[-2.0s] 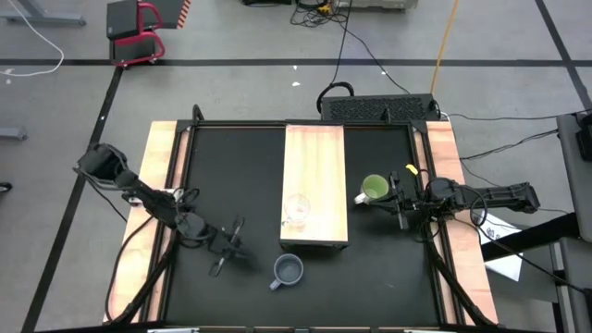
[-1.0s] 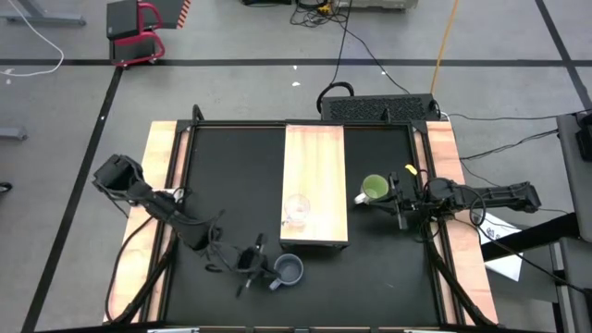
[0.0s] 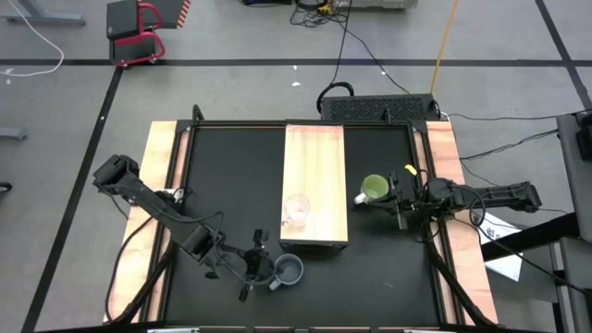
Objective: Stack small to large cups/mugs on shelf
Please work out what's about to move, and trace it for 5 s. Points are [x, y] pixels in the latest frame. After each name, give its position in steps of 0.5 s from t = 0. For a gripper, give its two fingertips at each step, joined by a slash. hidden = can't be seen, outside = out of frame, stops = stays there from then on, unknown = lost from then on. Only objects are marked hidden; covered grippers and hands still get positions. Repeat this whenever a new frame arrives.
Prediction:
left gripper: [273, 272]/[271, 275] [284, 265]/[280, 274] [287, 266]/[277, 281] [282, 266]/[271, 281] [281, 265]/[270, 282] [283, 264]/[271, 282] [283, 264]/[271, 281] [282, 264]/[270, 281] [281, 265]/[271, 279] [279, 269]/[273, 277] [275, 272]/[272, 276]

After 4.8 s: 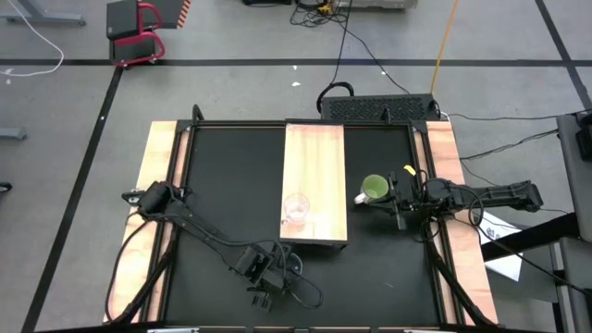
blue-grey mug: [288, 268] [285, 269] [277, 258] [260, 229] [244, 210] [233, 195] [228, 181] [227, 174] [242, 159] [269, 136] [293, 124]
left gripper: [277, 272]/[274, 276] [272, 273]/[269, 276] [264, 265]/[262, 268] [252, 241]/[250, 245] [237, 223]/[235, 227] [225, 206]/[224, 210] [219, 192]/[219, 196] [218, 185]/[218, 188] [234, 170]/[234, 174] [261, 146]/[261, 150] [285, 132]/[284, 136]

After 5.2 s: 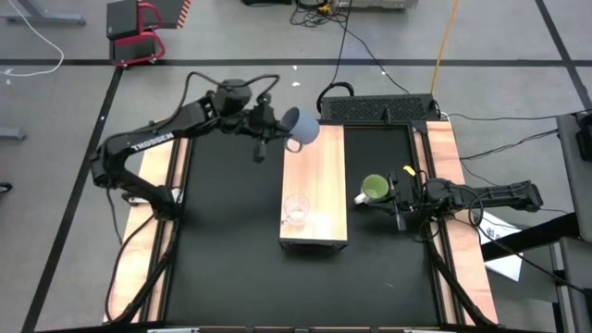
blue-grey mug: [300, 128] [304, 143] [305, 157] [305, 163] [304, 168] stops
left gripper: [291, 134]/[290, 138] [297, 146]/[294, 150] [298, 158]/[295, 162] [297, 163]/[294, 167] [296, 168]/[294, 172] [297, 172]/[295, 176] [300, 172]/[297, 177] [303, 169]/[295, 178] [303, 164]/[290, 177] [286, 159]/[275, 170] [268, 159]/[262, 166]

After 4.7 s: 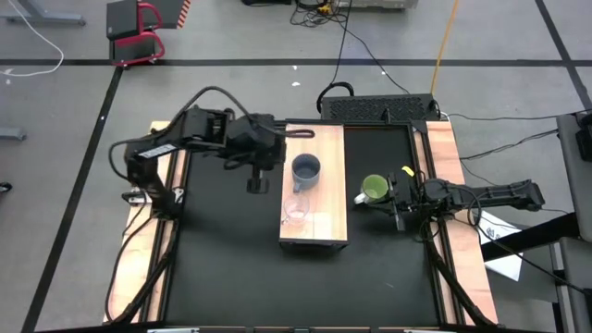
left gripper: [276, 156]/[267, 166] [263, 160]/[259, 166] [251, 164]/[250, 166] [250, 174]/[249, 176] [246, 180]/[246, 181] [242, 179]/[242, 181] [238, 177]/[238, 179] [239, 182]/[239, 184] stops
right gripper: [365, 203]/[365, 205] [365, 203]/[365, 205] [365, 203]/[365, 205] [366, 203]/[366, 205] [369, 199]/[369, 201] [370, 198]/[370, 200] [369, 199]/[369, 201] [375, 188]/[375, 190] [383, 179]/[383, 181] [382, 182]/[382, 184] [380, 188]/[380, 191]

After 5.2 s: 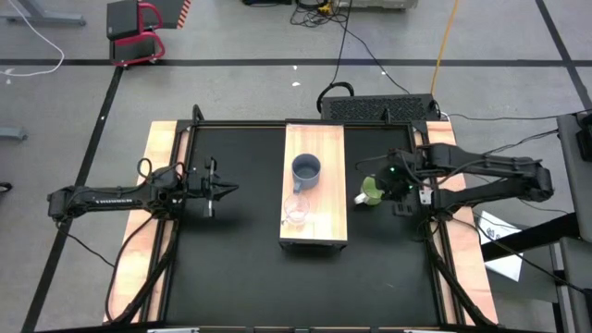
right gripper: [381, 190]/[381, 192] [378, 188]/[381, 192] [376, 181]/[383, 187] [376, 174]/[387, 181] [376, 174]/[388, 182] [373, 179]/[386, 186] [381, 181]/[385, 180] [380, 180]/[383, 178] [381, 176]/[383, 173] [382, 172]/[384, 169] [383, 168]/[384, 165]

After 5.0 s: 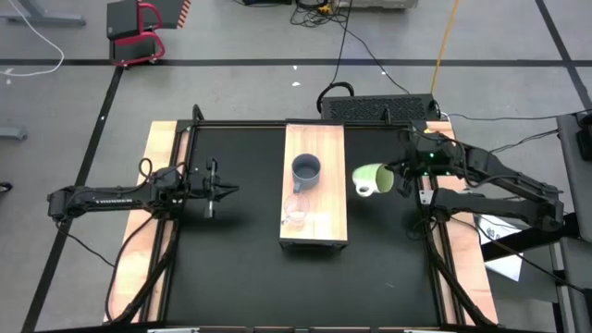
white mug with green interior: [373, 179] [371, 163] [367, 130] [351, 112] [337, 111] [337, 105] [336, 115] [340, 127] [340, 133] [338, 138] [334, 139]
right gripper: [383, 168]/[384, 165] [382, 153]/[383, 149] [380, 121]/[381, 117] [364, 102]/[363, 98] [347, 100]/[346, 96] [347, 93]/[346, 90] [344, 102]/[343, 98] [346, 114]/[346, 110] [345, 121]/[345, 117] [342, 126]/[342, 122] [337, 127]/[337, 124]

